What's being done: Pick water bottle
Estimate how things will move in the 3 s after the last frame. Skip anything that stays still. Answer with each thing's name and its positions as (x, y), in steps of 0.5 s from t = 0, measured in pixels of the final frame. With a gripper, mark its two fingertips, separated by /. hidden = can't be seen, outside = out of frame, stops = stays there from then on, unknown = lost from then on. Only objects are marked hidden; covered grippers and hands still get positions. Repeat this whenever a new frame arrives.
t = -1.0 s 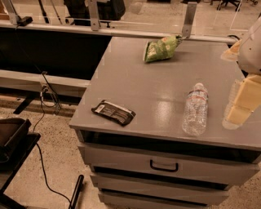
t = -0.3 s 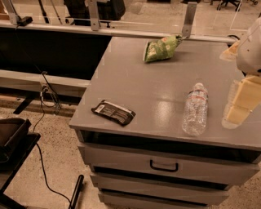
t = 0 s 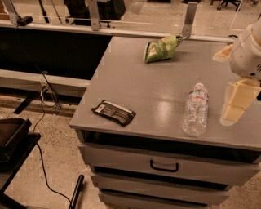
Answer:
clear plastic water bottle: (196, 111) (196, 111) (194, 112) (192, 113) (190, 115) (191, 104) (192, 94)
robot gripper: (213, 58)/(224, 123) (197, 66)/(220, 122) (191, 76)/(215, 121) (190, 88)/(210, 121) (190, 100)/(205, 120) (193, 92)/(205, 113) (196, 84)/(205, 106)

